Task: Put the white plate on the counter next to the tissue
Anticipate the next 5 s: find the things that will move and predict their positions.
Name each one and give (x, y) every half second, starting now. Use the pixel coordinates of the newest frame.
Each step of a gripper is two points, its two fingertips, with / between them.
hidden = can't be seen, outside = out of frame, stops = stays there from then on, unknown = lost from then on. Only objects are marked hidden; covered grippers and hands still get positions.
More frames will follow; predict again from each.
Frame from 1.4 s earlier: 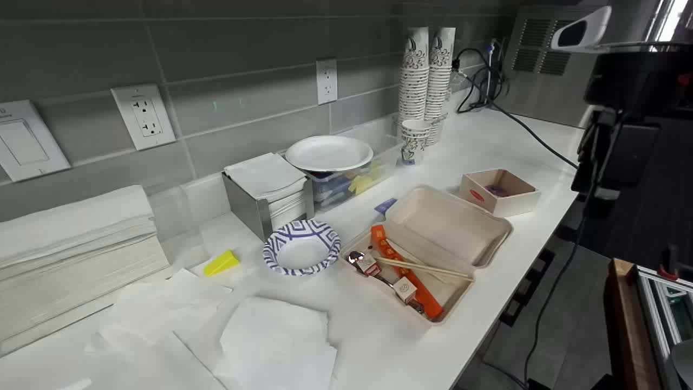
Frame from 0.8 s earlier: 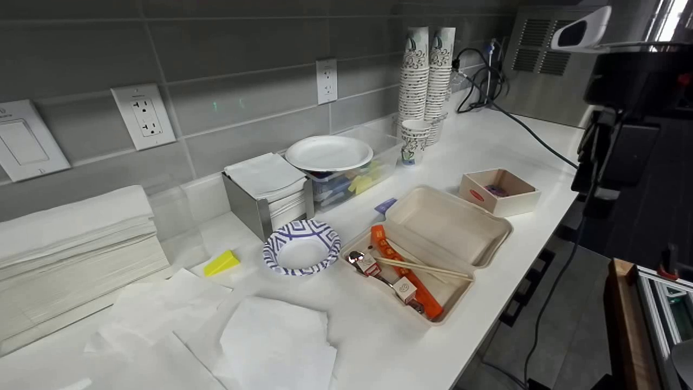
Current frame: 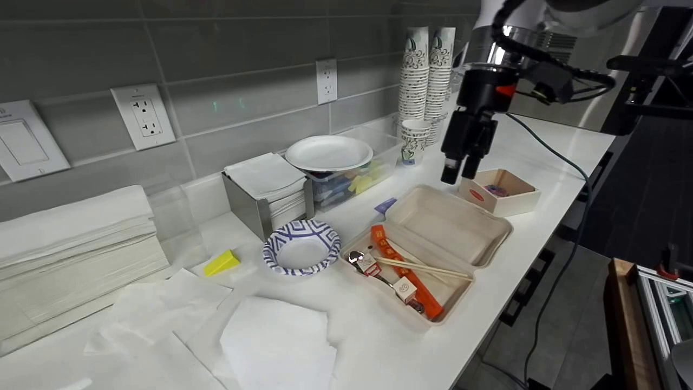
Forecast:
white paper plate: (329, 153) (329, 153) (329, 153) (329, 153) (329, 153) (329, 153) (329, 153) (328, 152) (330, 148) (345, 138) (360, 128)
gripper: (467, 178)/(449, 184) (412, 149)/(390, 151) (399, 146)/(379, 146) (396, 146)/(376, 145) (385, 146)/(362, 141) (375, 146)/(351, 140) (374, 153)/(350, 147) (366, 160)/(346, 151) (356, 150)/(350, 145) (357, 137)/(355, 136) (382, 125)/(381, 124)

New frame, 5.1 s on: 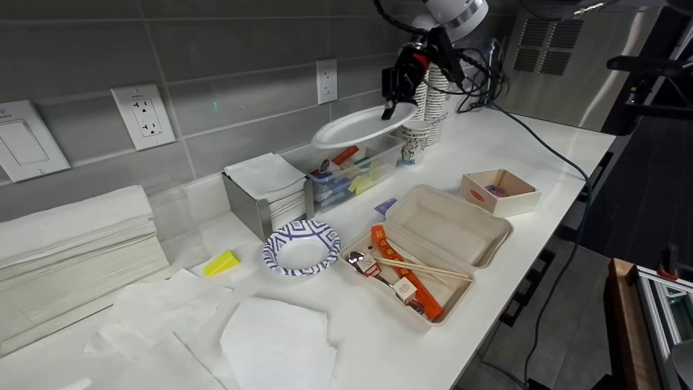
white paper plate: (364, 126) (380, 115) (334, 147) (249, 225) (214, 279) (204, 300) (158, 364) (117, 389) stops
gripper: (389, 124)/(388, 122) (401, 115)/(400, 113) (363, 146)/(362, 144) (303, 212)/(301, 210) (288, 242)/(286, 240) (281, 266)/(279, 264) (235, 342)/(233, 343) (194, 389)/outside (237, 343)/(200, 359) (300, 227)/(265, 244) (400, 180)/(378, 201)

